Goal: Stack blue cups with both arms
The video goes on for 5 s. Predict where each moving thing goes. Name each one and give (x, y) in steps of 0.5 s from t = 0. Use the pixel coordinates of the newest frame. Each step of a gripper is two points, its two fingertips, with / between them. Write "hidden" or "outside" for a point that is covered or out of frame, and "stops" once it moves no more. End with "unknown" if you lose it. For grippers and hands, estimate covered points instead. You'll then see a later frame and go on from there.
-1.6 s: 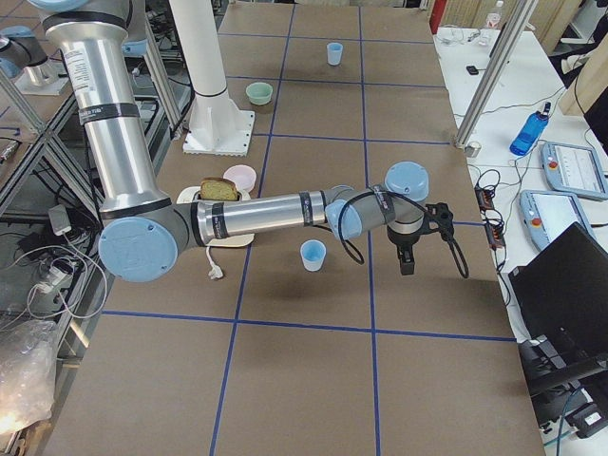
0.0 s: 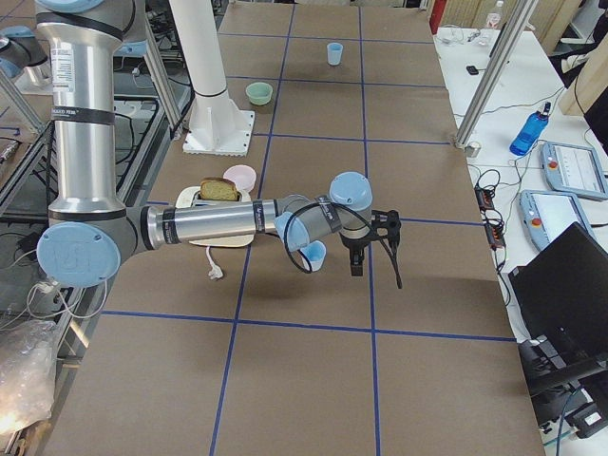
robot's left gripper: outside/(352, 0) (357, 9)/(353, 16) (356, 15)/(352, 22) (354, 24)/(350, 30) (351, 31)/(348, 37) (347, 36)/(344, 41) (343, 39)/(340, 45) (342, 41)/(339, 46) (341, 43)/(338, 48) stops
robot's right gripper: (358, 241)/(359, 270) (345, 245)/(345, 273) (330, 243)/(331, 270) (323, 245)/(325, 272) stops

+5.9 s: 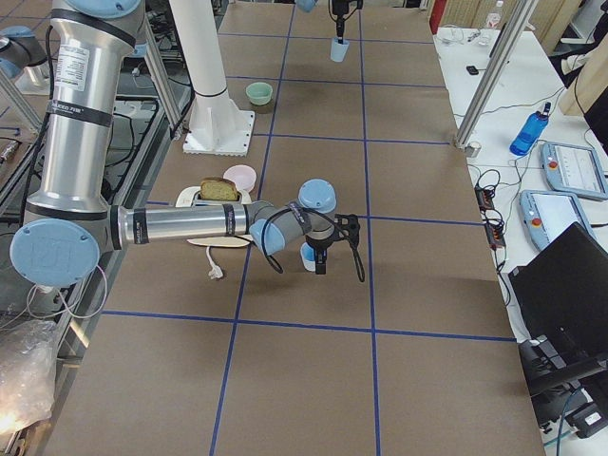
light blue cup: (313, 256) (313, 256) (313, 256) (313, 256) (313, 256) (314, 254) (322, 247) (334, 230) (345, 212) (351, 199) (352, 196)
light blue cup: (339, 49) (339, 71) (332, 87) (326, 103) (325, 107) (325, 109) (326, 110) (323, 117) (320, 123) (317, 126) (315, 127)
robot's left gripper: (340, 45)/(340, 45) (340, 67)/(340, 67) (330, 87)/(330, 87) (325, 98)/(325, 98) (325, 102)/(325, 102) (325, 102)/(325, 102) (325, 103)/(325, 103) (324, 110)/(324, 111) (319, 116)/(320, 117) (316, 119)/(316, 119) (316, 120)/(316, 120)
robot's right gripper: (321, 243)/(321, 270) (318, 248)/(319, 275) (321, 248)/(322, 274) (320, 249)/(321, 275) (319, 249)/(320, 275) (319, 253)/(320, 271) (322, 257)/(322, 258) (335, 240)/(335, 241) (348, 214)/(348, 215) (352, 204)/(352, 204) (352, 203)/(352, 203)

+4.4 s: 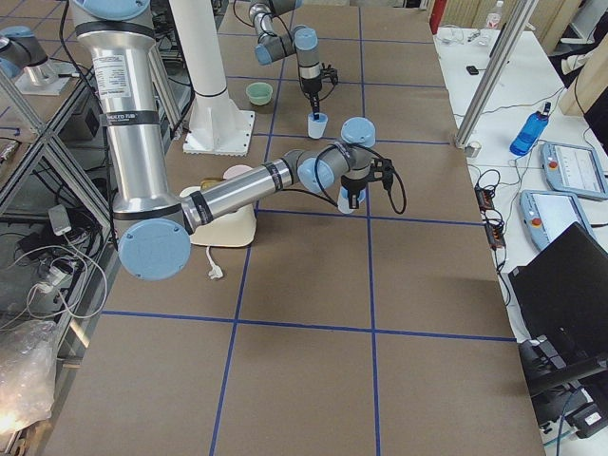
light blue cup: (351, 199) (351, 198) (354, 183) (358, 166) (361, 149) (355, 130) (347, 122) (339, 116) (332, 113) (325, 113) (320, 113)
robot's left gripper: (317, 118)/(317, 119) (316, 120)/(316, 120) (315, 118)/(316, 122) (313, 105)/(314, 115) (327, 73)/(326, 82) (349, 38)/(346, 46) (355, 17)/(351, 24) (357, 6)/(353, 12) outside outside outside
robot's right gripper: (352, 205)/(352, 205) (352, 203)/(352, 204) (353, 201)/(353, 202) (358, 186)/(358, 186) (361, 154)/(361, 155) (353, 133)/(353, 134) (346, 121)/(346, 122) (338, 118)/(337, 119) (330, 116)/(330, 117) (322, 117)/(322, 117) (315, 118)/(315, 119)

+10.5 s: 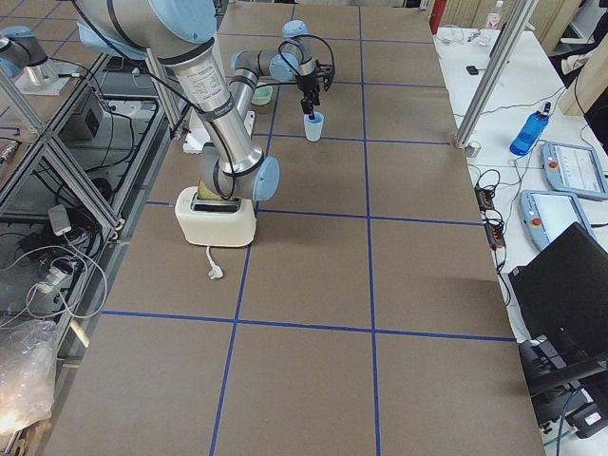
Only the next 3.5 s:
robot's right gripper: (317, 107)/(313, 119) (330, 107)/(326, 122) (346, 120)/(345, 136) (369, 148)/(373, 167) (384, 186)/(392, 210) (379, 218)/(389, 245) (364, 240)/(372, 270) (369, 241)/(375, 271)

